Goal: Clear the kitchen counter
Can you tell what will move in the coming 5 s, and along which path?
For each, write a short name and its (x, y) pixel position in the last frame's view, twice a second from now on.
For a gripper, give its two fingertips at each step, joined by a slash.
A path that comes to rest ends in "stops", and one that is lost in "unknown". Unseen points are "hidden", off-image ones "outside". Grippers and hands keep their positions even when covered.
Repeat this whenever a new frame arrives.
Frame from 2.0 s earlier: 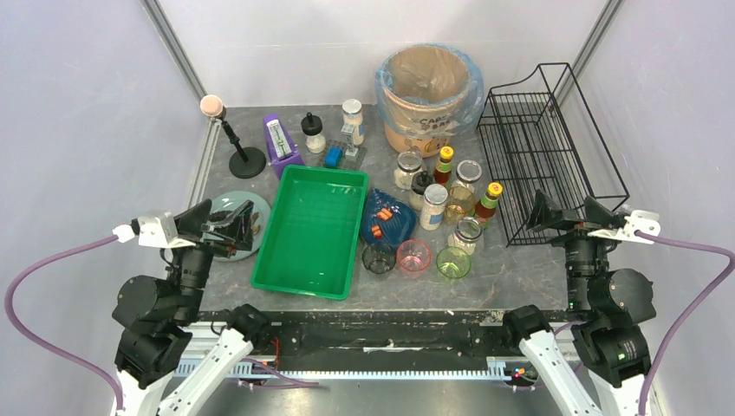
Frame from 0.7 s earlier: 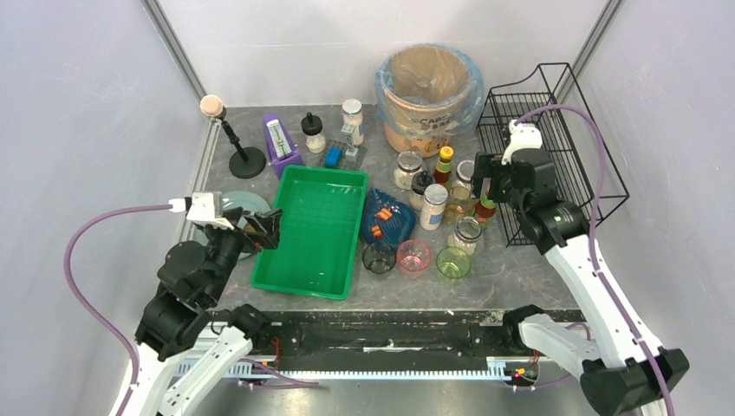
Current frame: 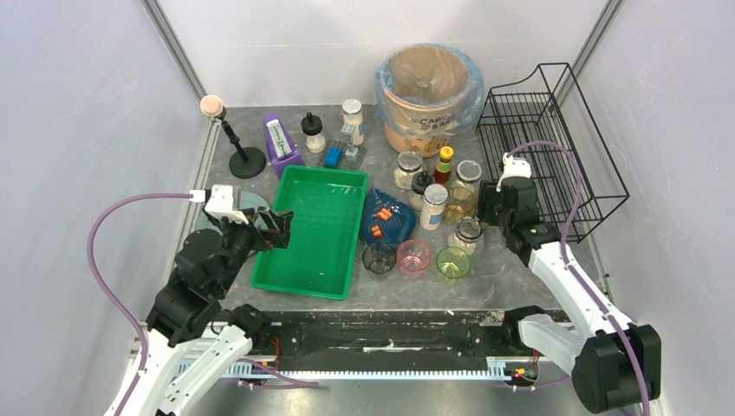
green-label sauce bottle: (487, 203) (487, 203) (487, 203) (492, 165) (520, 110) (570, 85) (581, 68) (566, 73) (558, 82) stops
robot's left gripper: (256, 209)/(291, 210) (259, 209)/(293, 211) (263, 210)/(297, 213) (262, 215)/(296, 218) (259, 217)/(294, 219) (262, 218)/(297, 220) stops
robot's right gripper: (479, 205)/(501, 206) (476, 201)/(501, 202) (481, 196)/(496, 196) (490, 154)/(506, 153) (518, 81)/(537, 80) (572, 57)/(592, 59) (591, 37)/(609, 39) (566, 55)/(581, 58) (561, 65)/(576, 67) (556, 57)/(588, 62) (576, 43)/(622, 48)

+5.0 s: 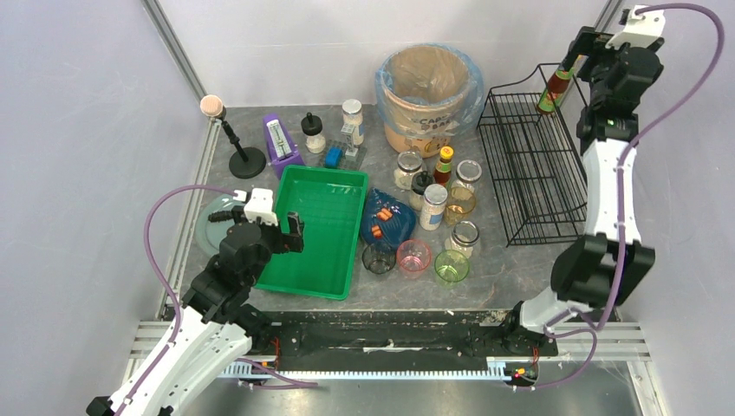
red-label sauce bottle: (443, 167) (443, 167) (443, 167) (443, 166) (442, 166) (440, 165) (442, 162) (474, 97) (532, 75) (583, 78) (570, 99)
robot's right gripper: (576, 42)/(620, 48) (514, 117)/(553, 116) (446, 164)/(476, 157) (437, 167)/(455, 162) (433, 165)/(448, 160) (431, 162)/(444, 158) (434, 160)/(446, 156) (456, 93)/(471, 89) (565, 45)/(583, 48) (597, 56)/(613, 62) (579, 81)/(594, 85)

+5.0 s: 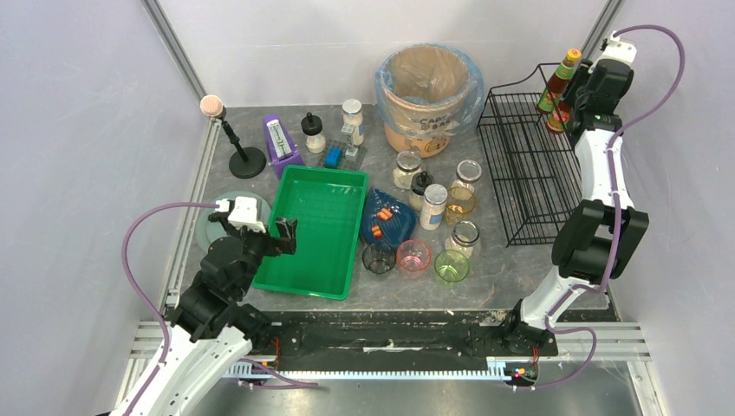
tall blue-label jar: (433, 207) (433, 207) (433, 207) (433, 207) (433, 207) (433, 207) (433, 207) (431, 209) (436, 181) (486, 121) hidden
robot's right gripper: (574, 85)/(588, 90) (566, 87)/(581, 91) (571, 68)/(609, 76) (554, 83)/(596, 91) (479, 153)/(515, 151) (431, 195)/(463, 186) (420, 207)/(447, 197) (424, 204)/(442, 197) (427, 175)/(447, 168) (498, 108)/(525, 108) (576, 98)/(604, 105)

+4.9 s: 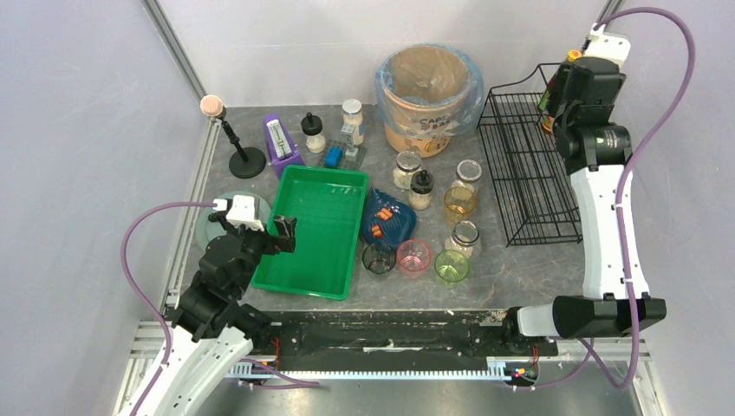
tall blue-label jar: (353, 121) (353, 121) (353, 121) (353, 121) (353, 121) (353, 121) (353, 121) (353, 121) (354, 119) (348, 98) (347, 98)
robot's left gripper: (259, 214)/(293, 217) (260, 214)/(295, 218) (261, 214)/(295, 218) (261, 214)/(296, 218) (270, 210)/(304, 214) (306, 161)/(339, 161) (334, 116)/(365, 115) (337, 115)/(364, 114) (346, 111)/(364, 111) (336, 75)/(357, 76) (331, 82)/(352, 89)
robot's right gripper: (566, 97)/(594, 104) (602, 106)/(628, 116) (580, 129)/(603, 138) (576, 133)/(601, 142) (571, 119)/(611, 136) (510, 149)/(549, 156) (477, 165)/(516, 160) (478, 171)/(517, 166) (478, 172)/(518, 165) (475, 169)/(515, 158) (456, 177)/(490, 155)

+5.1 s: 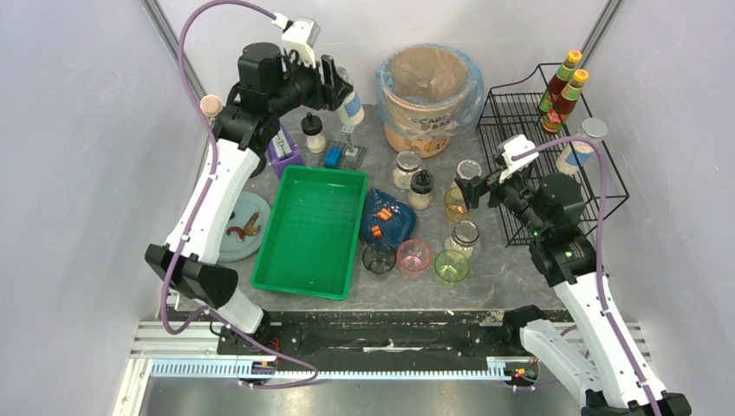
tall blue-label jar: (347, 98) (387, 175) (402, 198) (401, 201) (405, 199) (469, 159) (544, 138) hidden (598, 171) (597, 166) (595, 164)
robot's left gripper: (330, 81)/(351, 87) (371, 149)/(385, 160) (399, 179)/(408, 197) (398, 182)/(406, 203) (388, 162)/(404, 193) (308, 148)/(344, 167) (259, 189)/(298, 189) (257, 191)/(295, 190) (265, 190)/(302, 190) stops
robot's right gripper: (456, 177)/(491, 155) (421, 198)/(441, 165) (392, 215)/(404, 180) (389, 208)/(395, 188) (393, 205)/(402, 187) (438, 168)/(456, 158) (548, 126)/(575, 131) (626, 127)/(652, 140) (602, 165)/(624, 177) (594, 158)/(616, 168) (592, 152)/(619, 163)

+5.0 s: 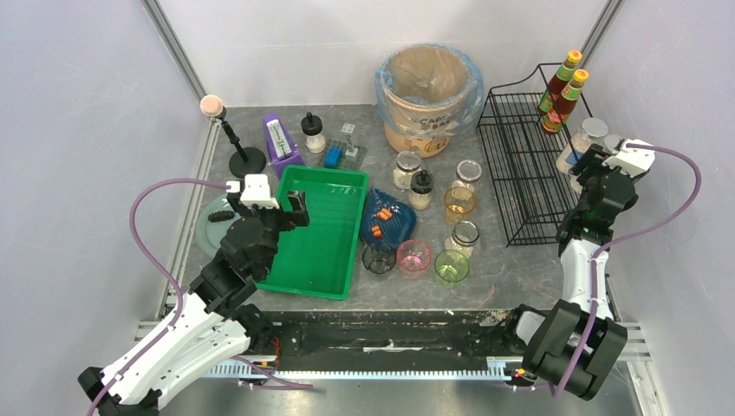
black-lid spice shaker: (420, 191) (420, 191) (420, 191) (420, 191) (420, 191) (420, 191) (420, 191) (420, 191) (420, 185) (441, 155) (496, 105)
robot's left gripper: (266, 191)/(302, 191) (267, 191)/(304, 191) (266, 191)/(303, 191) (272, 191)/(309, 193) (283, 191)/(319, 194) (289, 193)/(324, 196) stops
robot's right gripper: (591, 151)/(619, 162) (591, 150)/(616, 160) (589, 147)/(614, 158) (596, 133)/(640, 149) (535, 114)/(578, 117) (439, 168)/(470, 155) (419, 193)/(445, 175) (410, 192)/(434, 176) (413, 191)/(429, 180) (423, 148)/(442, 137) (498, 98)/(524, 94)

